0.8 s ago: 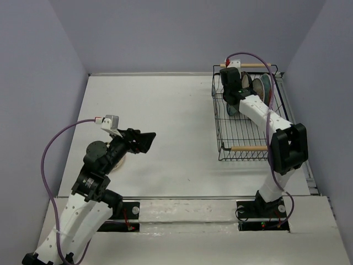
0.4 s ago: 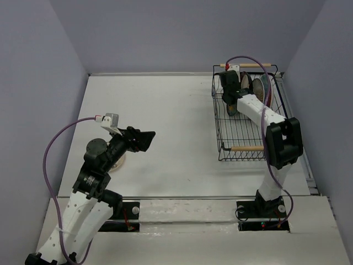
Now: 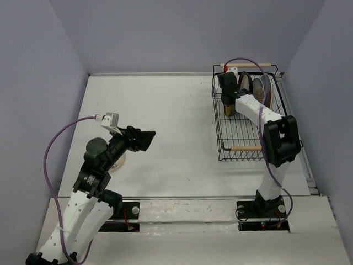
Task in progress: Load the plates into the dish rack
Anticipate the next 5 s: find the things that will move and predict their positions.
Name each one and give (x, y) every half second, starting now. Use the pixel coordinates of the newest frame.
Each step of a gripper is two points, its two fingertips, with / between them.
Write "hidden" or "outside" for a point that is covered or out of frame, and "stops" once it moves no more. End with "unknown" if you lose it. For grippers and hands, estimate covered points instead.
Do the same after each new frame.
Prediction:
cream plate with dark patch: (108, 157) (108, 157) (108, 157) (108, 157) (119, 143) (135, 122) (152, 101) (160, 117) (167, 128) (176, 129) (205, 103)
robot's left gripper: (140, 129)/(154, 131) (139, 128)/(154, 129) (104, 120)/(121, 120) (95, 130)/(114, 126) (100, 133)/(119, 129) (101, 133)/(119, 129) (105, 132)/(124, 130) (134, 128)/(149, 129) (152, 129)/(152, 129) (158, 132)/(161, 134) (136, 126)/(151, 131)
robot's right gripper: (232, 98)/(237, 98) (221, 85)/(233, 84) (154, 128)/(163, 126) (123, 150)/(131, 150) (114, 155)/(118, 156) (123, 155)/(123, 155) (166, 103)/(166, 103) (177, 119)/(178, 119) (178, 126)/(181, 124) (178, 131)/(179, 130) (219, 90)/(220, 90)

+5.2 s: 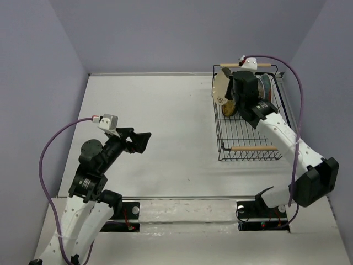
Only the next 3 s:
cream plate with dark patch: (222, 87) (226, 98) (224, 101) stops
robot's right gripper: (231, 86)/(232, 86) (232, 94)/(233, 94) (231, 96)/(232, 96) (228, 97)/(231, 97) (220, 85)/(237, 85) (230, 112)/(247, 107) (234, 132)/(249, 127)

